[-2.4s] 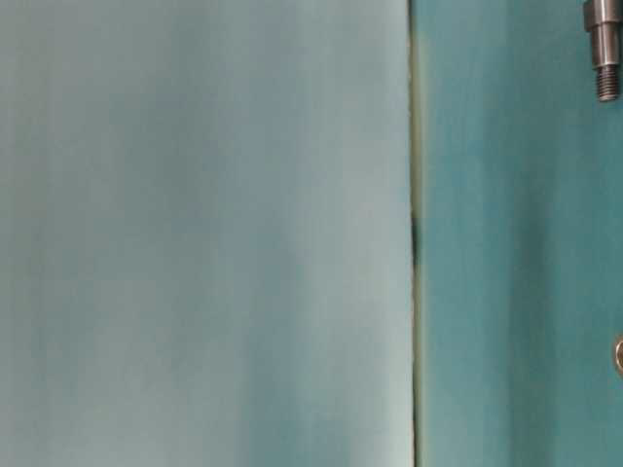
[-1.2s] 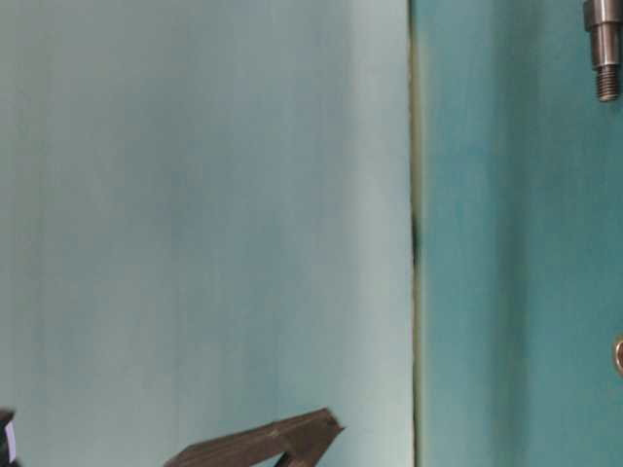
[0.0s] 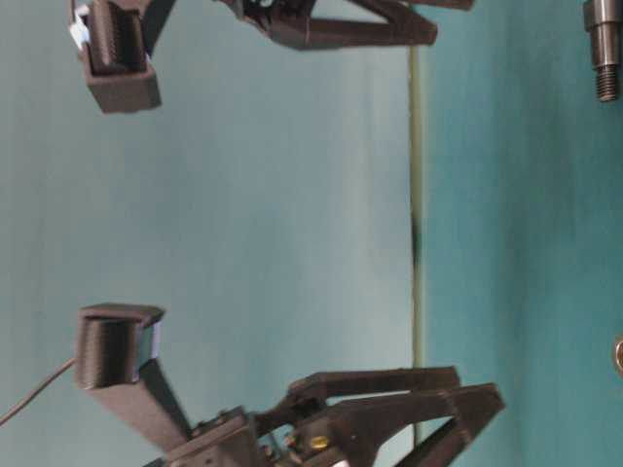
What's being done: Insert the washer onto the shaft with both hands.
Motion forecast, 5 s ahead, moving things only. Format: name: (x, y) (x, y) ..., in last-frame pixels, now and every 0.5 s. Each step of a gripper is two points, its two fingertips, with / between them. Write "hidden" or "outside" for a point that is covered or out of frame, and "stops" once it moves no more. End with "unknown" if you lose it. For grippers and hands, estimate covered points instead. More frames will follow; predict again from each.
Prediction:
left gripper: (502, 399)/(458, 375) (561, 379)/(507, 358) (620, 370)/(564, 351) (621, 370)/(599, 348) (621, 371)/(611, 350) (621, 372)/(617, 351) (621, 372)/(621, 351) (621, 372)/(621, 352) (621, 371)/(621, 353) (621, 367)/(621, 355) (621, 364)/(621, 356)
right gripper: (473, 2)/(435, 34) (526, 15)/(469, 58) (574, 0)/(511, 42) (608, 0)/(542, 41) (619, 0)/(567, 40) (621, 0)/(578, 38) (621, 0)/(582, 35) (621, 0)/(585, 34) (621, 1)/(590, 34) (621, 8)/(603, 30) (621, 16)/(611, 27)

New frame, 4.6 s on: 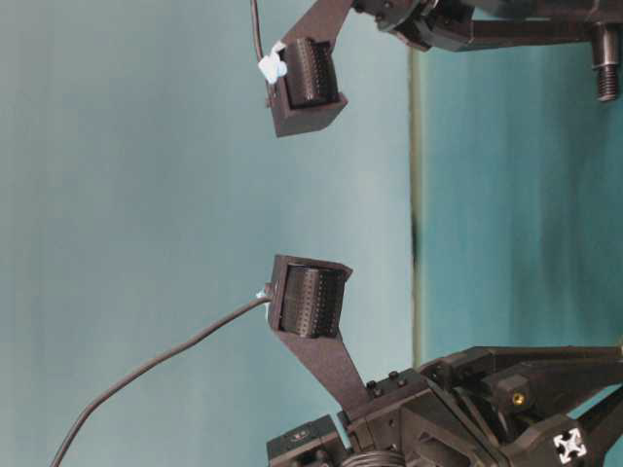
threaded steel shaft: (604, 45) (604, 45) (603, 45) (593, 49) (568, 59) (543, 69) (519, 82) (511, 88) (506, 99) (499, 125) (490, 146)
silver ring washer: hidden hidden hidden hidden hidden hidden (466, 291) (460, 287) (442, 271) (431, 243) (438, 224)
left gripper: (621, 366)/(621, 355) (621, 364)/(621, 357) (621, 366)/(621, 358) (605, 360)/(603, 352) (562, 338)/(557, 331) (519, 316)/(511, 311) (481, 296)/(472, 292) (476, 292)/(467, 288) (459, 276)/(450, 272) (448, 247)/(440, 244) (455, 227)/(448, 225)
right gripper: (621, 10)/(605, 29) (621, 16)/(611, 27) (621, 17)/(611, 27) (614, 23)/(603, 32) (593, 35)/(580, 43) (573, 47)/(558, 53) (551, 62)/(536, 66) (542, 69)/(528, 73) (537, 82)/(523, 85) (531, 111)/(518, 112) (523, 133)/(510, 134)

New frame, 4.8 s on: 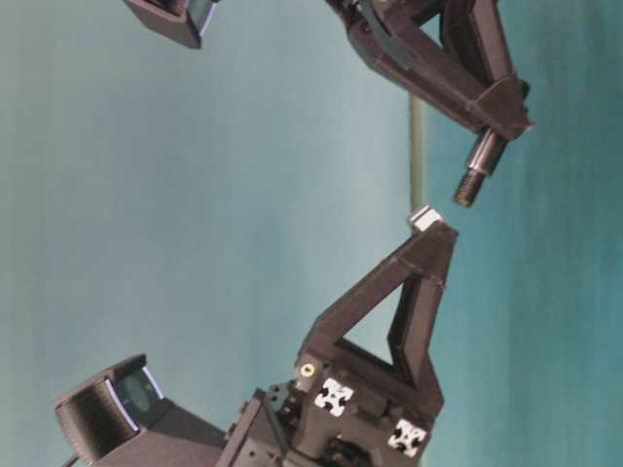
threaded steel shaft: (492, 144) (488, 149) (486, 151) (479, 157) (473, 162) (471, 165) (468, 175) stops
silver ring washer: (432, 225) (447, 223) (446, 220) (449, 202) (451, 188) (458, 189) (462, 177) (463, 180) stops
left gripper: (449, 228)/(442, 226) (463, 226)/(457, 225) (461, 222)/(455, 222) (466, 202)/(460, 204) (470, 187)/(463, 190) (478, 186)/(470, 190) (483, 173)/(475, 178) (474, 169)/(476, 180) (465, 165)/(476, 182) (439, 161)/(457, 182) (394, 208)/(403, 215)
right gripper: (525, 130)/(512, 131) (521, 136)/(507, 137) (519, 138)/(505, 139) (512, 145)/(499, 145) (507, 150)/(494, 150) (503, 154)/(491, 154) (497, 163)/(486, 163) (497, 165)/(485, 164) stops

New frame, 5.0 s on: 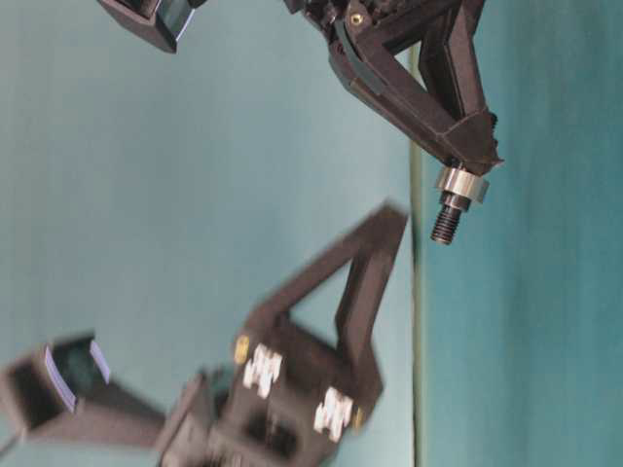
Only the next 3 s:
left gripper: (394, 206)/(403, 214) (381, 336)/(357, 319) (380, 341)/(356, 323) stops

